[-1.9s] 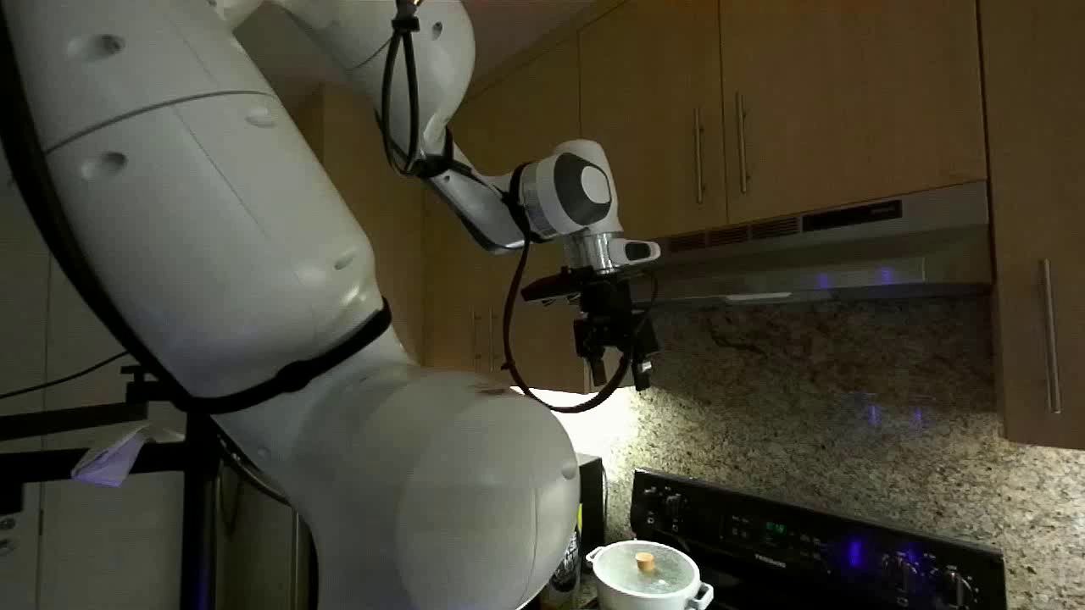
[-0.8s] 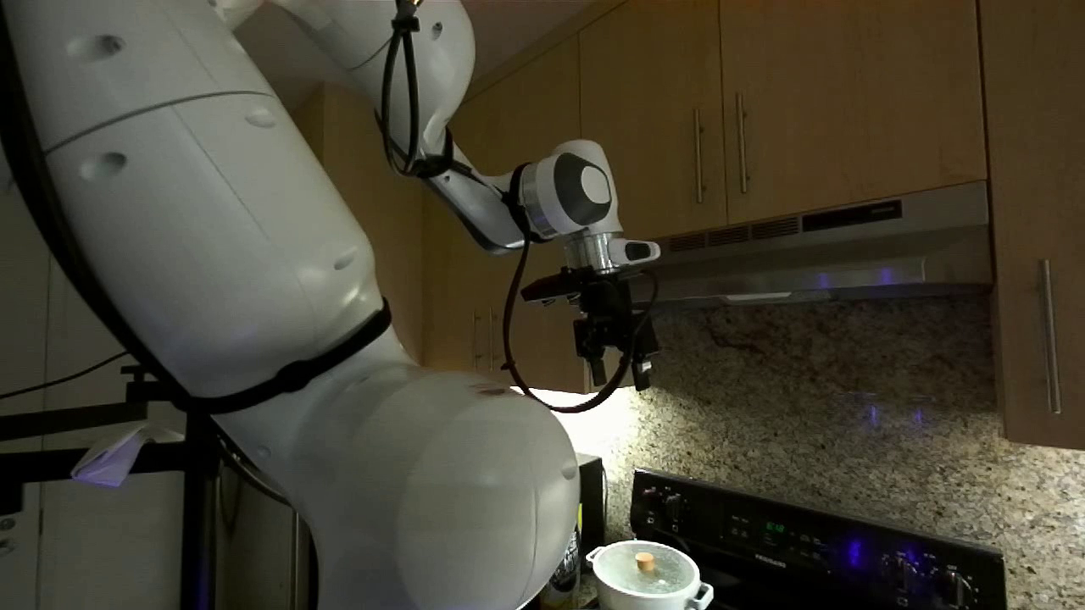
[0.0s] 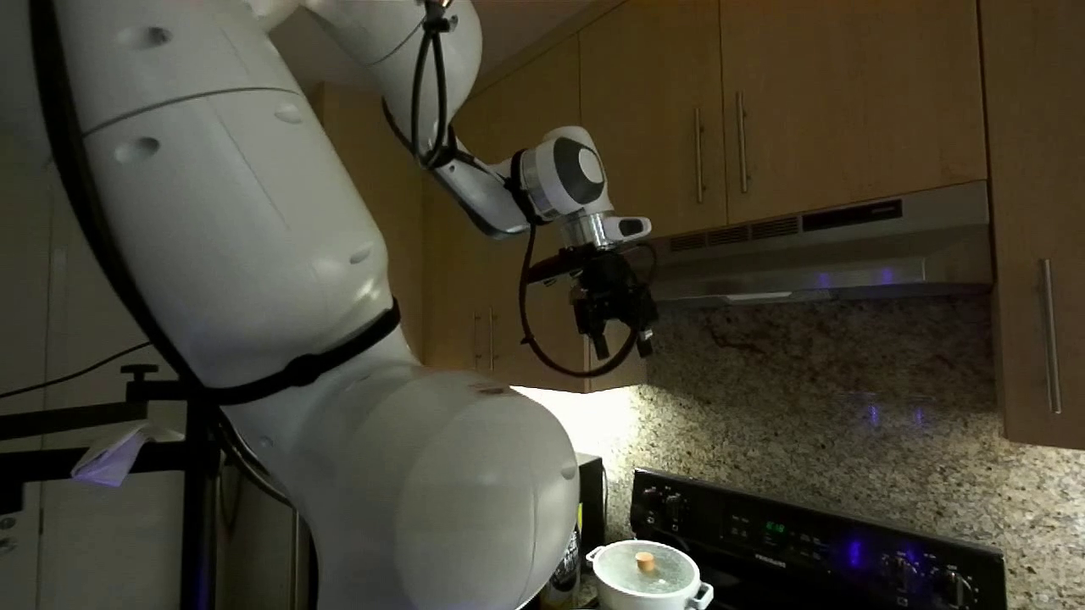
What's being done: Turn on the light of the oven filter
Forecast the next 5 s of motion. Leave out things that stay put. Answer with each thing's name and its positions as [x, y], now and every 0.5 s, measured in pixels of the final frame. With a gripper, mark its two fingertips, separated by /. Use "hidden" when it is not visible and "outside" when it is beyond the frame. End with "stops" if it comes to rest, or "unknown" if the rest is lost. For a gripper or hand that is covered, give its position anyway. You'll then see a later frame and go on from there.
gripper: [646, 357]/[607, 359] [645, 291]/[610, 301] [642, 271]/[610, 281] [643, 271]/[611, 281] [650, 254]/[618, 266] [680, 239]/[647, 252] [728, 233]/[693, 247] [728, 233]/[692, 247] [742, 230]/[711, 235] [795, 207]/[757, 217] [820, 200]/[772, 210]

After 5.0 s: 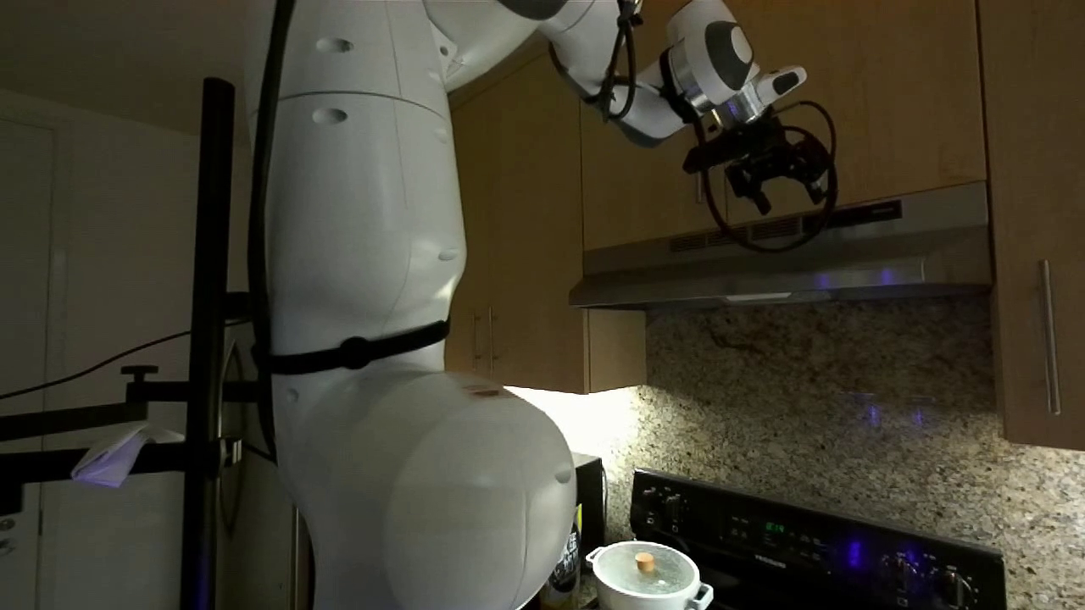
gripper: [820, 200]/[772, 210] [817, 222]/[768, 228] [831, 231]/[780, 237] [838, 210]/[782, 217] [847, 214]/[791, 221] [850, 217]/[795, 223] [851, 216]/[797, 223] [850, 218]/[796, 224] [848, 220]/[794, 225] [837, 222]/[785, 227] [834, 220]/[781, 227]

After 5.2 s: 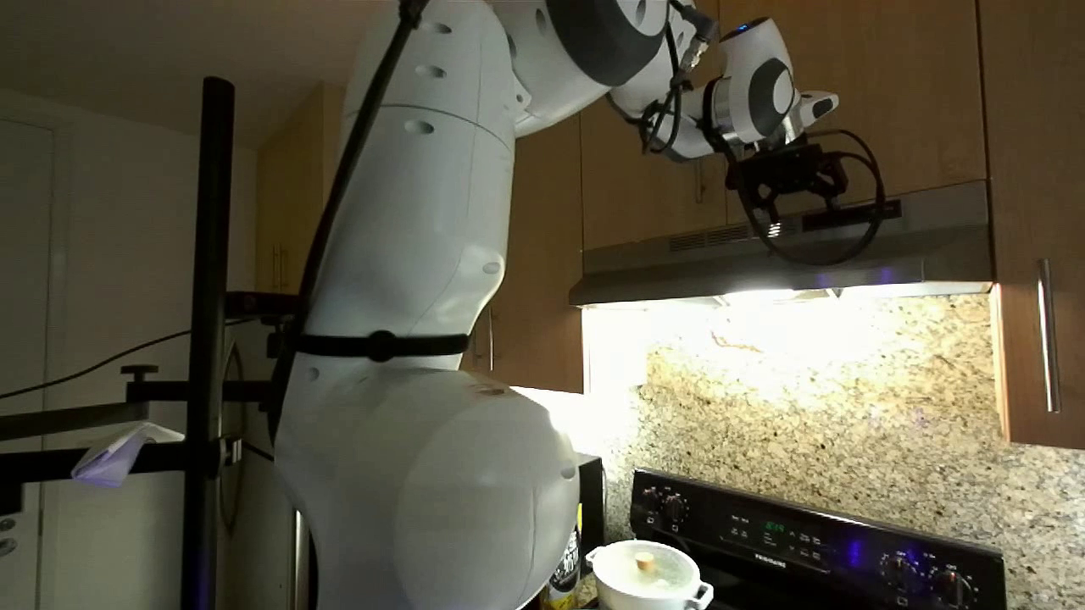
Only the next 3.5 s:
gripper: [832, 214]/[780, 221] [815, 196]/[767, 207] [777, 228]/[739, 237] [751, 273]/[716, 283] [723, 328]/[690, 334] [728, 345]/[684, 348] [797, 346]/[728, 349] [797, 346]/[727, 350]

